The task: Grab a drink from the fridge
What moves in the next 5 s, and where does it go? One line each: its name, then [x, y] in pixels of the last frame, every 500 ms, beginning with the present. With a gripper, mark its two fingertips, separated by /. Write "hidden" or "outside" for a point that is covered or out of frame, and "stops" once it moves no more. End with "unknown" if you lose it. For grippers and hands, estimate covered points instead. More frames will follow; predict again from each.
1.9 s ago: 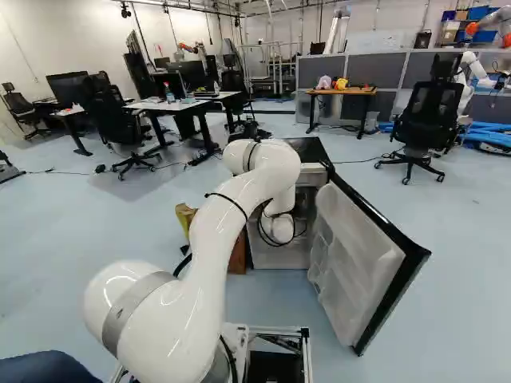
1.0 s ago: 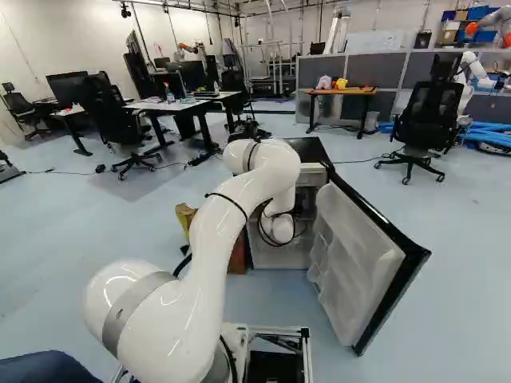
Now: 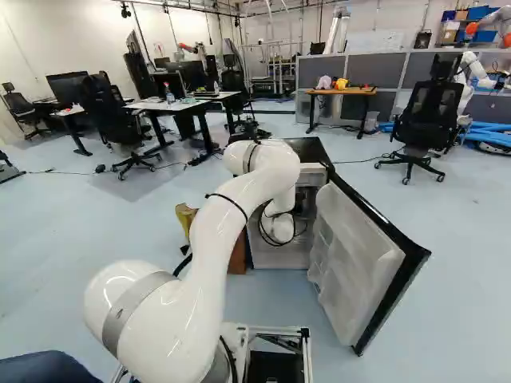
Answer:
robot gripper: [267, 200]/[299, 200] [267, 199]/[298, 199] [267, 198]/[297, 198] [267, 197]/[295, 197] [269, 196]/[292, 196] [274, 196]/[286, 196] [274, 197]/[286, 197] [273, 197]/[286, 197] [273, 198]/[286, 198] stops

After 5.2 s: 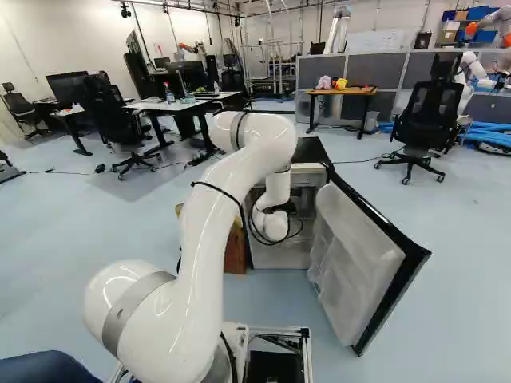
red soda can: hidden hidden hidden hidden [267, 203] [265, 201] [264, 197] [262, 193] [261, 190] [261, 184] [261, 176]
robot gripper: [268, 200]/[282, 200] [266, 201]/[280, 201] [264, 201]/[278, 201] [261, 202]/[276, 202] [259, 202]/[274, 202] [257, 201]/[273, 201] [256, 197]/[272, 197] [254, 194]/[271, 194] [253, 191]/[271, 191] [253, 183]/[271, 183] [253, 175]/[271, 175]

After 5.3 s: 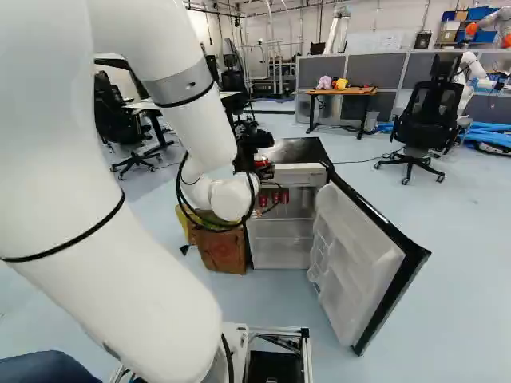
red soda can: [261, 172] [261, 157] [263, 153] [265, 151] [269, 150] [273, 150] stops
robot gripper: [253, 170]/[271, 170] [253, 156]/[271, 156] [255, 152]/[272, 152] [257, 149]/[274, 149] [262, 148]/[277, 148] [265, 147]/[280, 147] [267, 147]/[282, 147] [264, 147]/[287, 147] [257, 147]/[293, 147] [255, 148]/[292, 148] [255, 152]/[294, 152]

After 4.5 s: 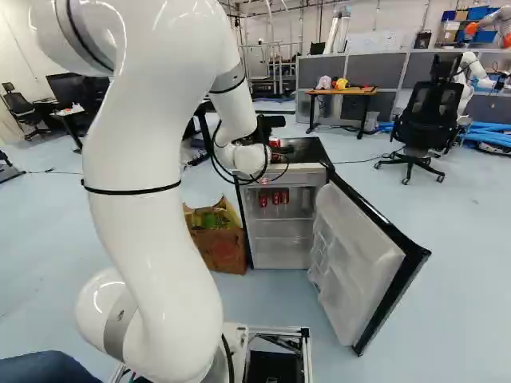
robot gripper: [255, 148]/[292, 148] [255, 152]/[294, 152] [260, 154]/[302, 154] [271, 153]/[313, 154] [284, 152]/[327, 157] [297, 153]/[341, 163] [309, 156]/[354, 171] [320, 161]/[364, 180] [330, 167]/[372, 189] [339, 175]/[378, 199] [353, 176]/[391, 199]

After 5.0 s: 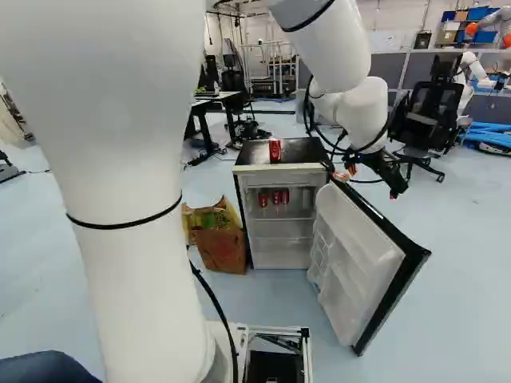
black mini fridge door: [362, 260] [362, 260] [362, 260] [362, 260] [362, 260] [362, 260] [360, 261] [356, 262] [347, 261] [331, 258] [316, 255]
robot gripper: [353, 176]/[391, 199] [362, 176]/[399, 199] [368, 177]/[405, 202] [374, 179]/[411, 205] [375, 186]/[411, 211] [371, 192]/[407, 217] [366, 196]/[401, 222] [362, 202]/[396, 230] [355, 207]/[389, 237] [346, 211]/[378, 242] [336, 215]/[368, 247]

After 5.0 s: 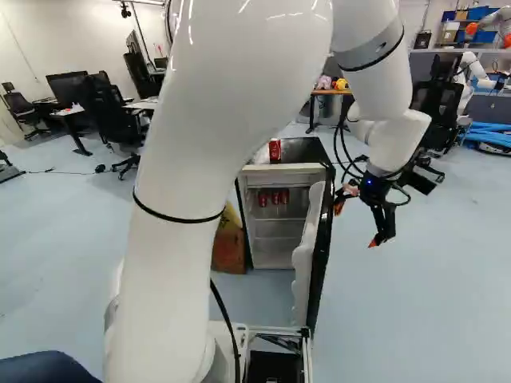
black mini fridge door: [316, 255] [307, 253] [299, 251] [293, 248] [289, 245] [286, 241] [283, 236] [282, 232] [282, 227] [282, 223] [283, 221]
robot gripper: [336, 215]/[368, 247] [323, 218]/[356, 249] [311, 221]/[344, 251] [298, 226]/[334, 251] [287, 229]/[325, 248] [278, 225]/[317, 239] [269, 219]/[307, 227] [260, 211]/[298, 215] [256, 201]/[290, 204] [252, 194]/[286, 195] [252, 192]/[285, 194]

